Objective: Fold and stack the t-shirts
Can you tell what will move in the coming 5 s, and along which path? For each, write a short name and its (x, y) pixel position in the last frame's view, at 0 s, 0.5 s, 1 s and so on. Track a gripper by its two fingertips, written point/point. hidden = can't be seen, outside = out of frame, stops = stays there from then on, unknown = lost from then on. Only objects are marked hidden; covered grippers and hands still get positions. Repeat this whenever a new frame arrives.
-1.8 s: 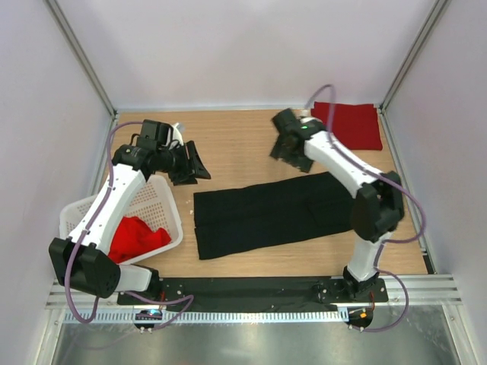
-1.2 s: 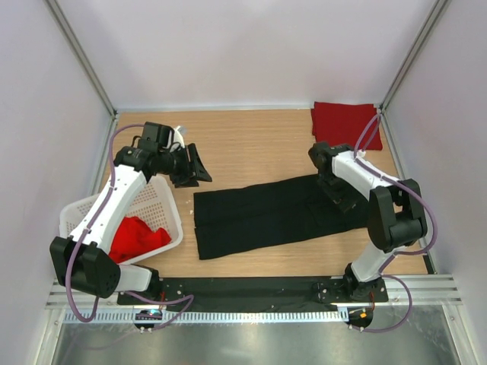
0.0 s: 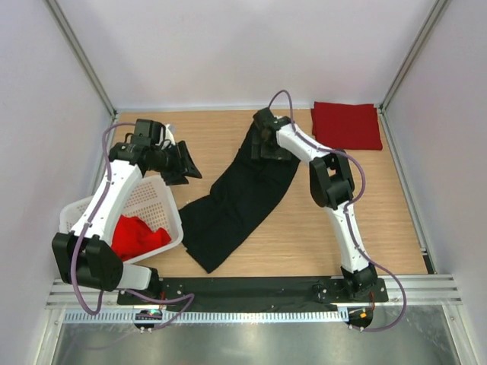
black t-shirt: (239, 196) (250, 185) (253, 181) (254, 182) (270, 195) (271, 195) (270, 195) (266, 193) stops
robot's left gripper: (189, 181)/(201, 176) (194, 185)/(205, 179) (194, 181)/(205, 176) (189, 184)/(200, 178) (184, 179)/(195, 173) (184, 179)/(196, 173) (186, 184)/(197, 177) (193, 181)/(204, 175) (212, 188)/(224, 182) (222, 237)/(233, 234) (220, 253)/(232, 249)
robot's right gripper: (260, 161)/(282, 162) (269, 141)/(290, 138) (235, 150)/(260, 149) (230, 217)/(251, 207) (266, 242)/(288, 230) (273, 143)/(297, 145) (266, 142)/(286, 141) (244, 137)/(262, 136) (263, 120)/(284, 123) (287, 208)/(304, 211) (297, 253)/(311, 259)

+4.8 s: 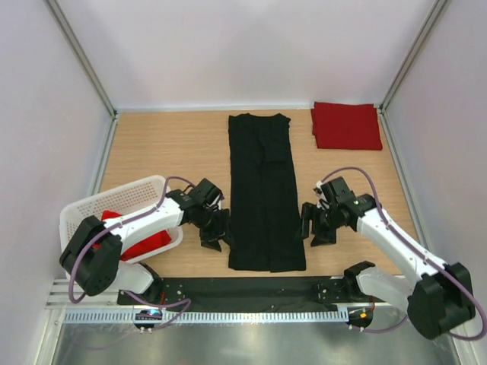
black t-shirt: (265, 193) (265, 193) (265, 193) (265, 193) (264, 195) (264, 193) (262, 177) (261, 168) (260, 165) (260, 161) (259, 160)
robot's left gripper: (222, 249)/(234, 246) (222, 254)/(233, 250) (224, 258)/(236, 253) (228, 264)/(238, 260) (232, 265)/(232, 264) (236, 266)/(236, 266) (241, 209)/(241, 209) (235, 188)/(235, 188) (236, 179)/(236, 179) (236, 163)/(236, 163) (236, 169)/(236, 168)
robot's right gripper: (295, 239)/(311, 244) (299, 257)/(313, 264) (301, 262)/(312, 268) (298, 263)/(308, 268) (301, 267)/(302, 268) (304, 266)/(304, 266) (291, 213)/(291, 213) (287, 182)/(287, 182) (285, 173)/(285, 173) (285, 166)/(285, 166) (285, 166)/(285, 166)

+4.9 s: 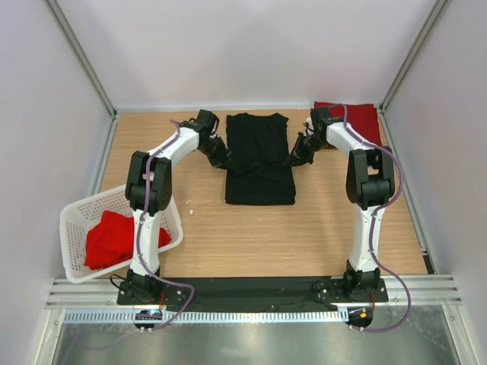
black t-shirt: (259, 160) (259, 160) (259, 160) (259, 160) (259, 160) (259, 160) (259, 160) (259, 160) (259, 161) (259, 164) (260, 174)
robot's left gripper: (236, 169)/(236, 169) (221, 169)/(234, 160) (212, 189)/(226, 181) (218, 193)/(231, 186) (224, 197)/(237, 191) (226, 199)/(238, 193) (229, 194)/(242, 190) (231, 195)/(243, 192) (228, 201)/(238, 198) (232, 206)/(232, 206) (229, 224)/(229, 224)
robot's right gripper: (285, 166)/(285, 166) (286, 158)/(293, 163) (294, 176)/(303, 181) (289, 194)/(297, 198) (287, 193)/(294, 198) (286, 196)/(293, 200) (286, 197)/(294, 202) (286, 197)/(293, 201) (287, 199)/(291, 202) (289, 205)/(290, 205) (290, 227)/(291, 227)

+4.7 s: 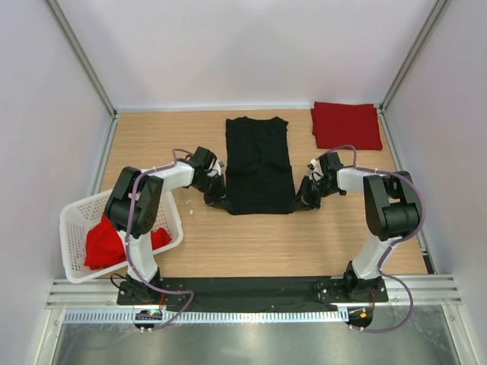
black t-shirt: (259, 167) (260, 180) (260, 189) (260, 189) (260, 189) (260, 189) (259, 190) (259, 192) (253, 201) (250, 206) (250, 205)
robot's left gripper: (231, 210)/(231, 210) (216, 234)/(225, 231) (230, 206)/(234, 205) (235, 197)/(238, 195) (228, 190)/(235, 188) (231, 224)/(232, 224) (228, 238)/(228, 238) (229, 215)/(233, 213) (227, 233)/(230, 232) (237, 203)/(241, 202) (234, 215)/(239, 213)
robot's right gripper: (290, 210)/(290, 211) (296, 233)/(303, 236) (290, 202)/(291, 202) (282, 192)/(283, 193) (285, 184)/(287, 185) (278, 229)/(278, 229) (285, 241)/(285, 241) (286, 220)/(287, 221) (287, 237)/(288, 237) (257, 201)/(258, 201) (245, 191)/(245, 191)

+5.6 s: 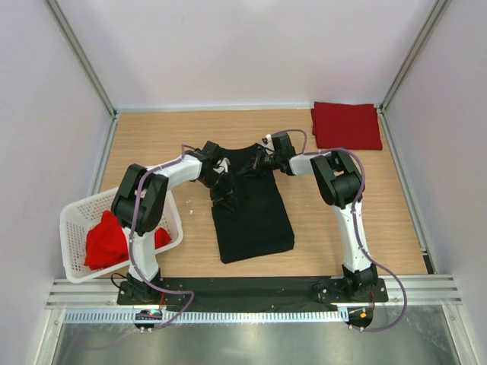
robot's left gripper: (235, 209)/(239, 207) (232, 208)/(237, 206) (227, 207)/(230, 205) (223, 225)/(227, 223) (213, 232)/(222, 228) (209, 218)/(219, 215) (214, 247)/(221, 244) (209, 240)/(222, 235) (210, 258)/(222, 251) (215, 262)/(225, 255) (220, 259)/(223, 257)
robot's right gripper: (237, 176)/(238, 176) (235, 161)/(236, 161) (251, 179)/(252, 180) (268, 228)/(268, 228) (278, 236)/(281, 238) (276, 214)/(278, 216) (283, 250)/(283, 250) (285, 242)/(293, 246) (289, 246)/(300, 251) (288, 247)/(297, 251) (286, 247)/(296, 252)

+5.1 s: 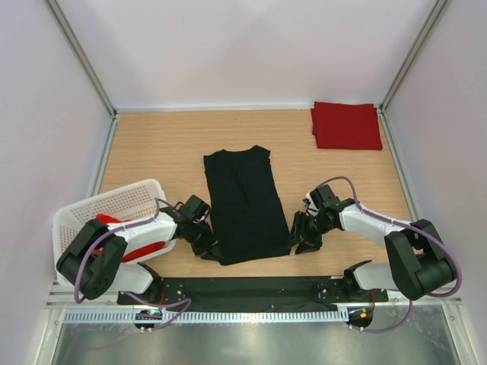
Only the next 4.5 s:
black t-shirt: (246, 205) (246, 204) (246, 204) (246, 203) (246, 202) (246, 213) (244, 209) (244, 198) (244, 194) (244, 191)
robot's left gripper: (221, 259)/(222, 258) (221, 255)/(222, 254) (220, 256)/(222, 255) (220, 255)/(221, 255) (218, 246)/(219, 246) (215, 259)/(215, 258) (217, 247)/(218, 247) (215, 203)/(216, 203) (211, 189)/(212, 189) (212, 177)/(213, 177)
robot's right gripper: (285, 248)/(295, 252) (280, 250)/(288, 255) (281, 249)/(289, 254) (286, 251)/(286, 251) (288, 247)/(289, 247) (290, 258)/(290, 258) (286, 238)/(287, 238) (281, 202)/(281, 202) (273, 183)/(273, 183) (265, 170)/(265, 170)

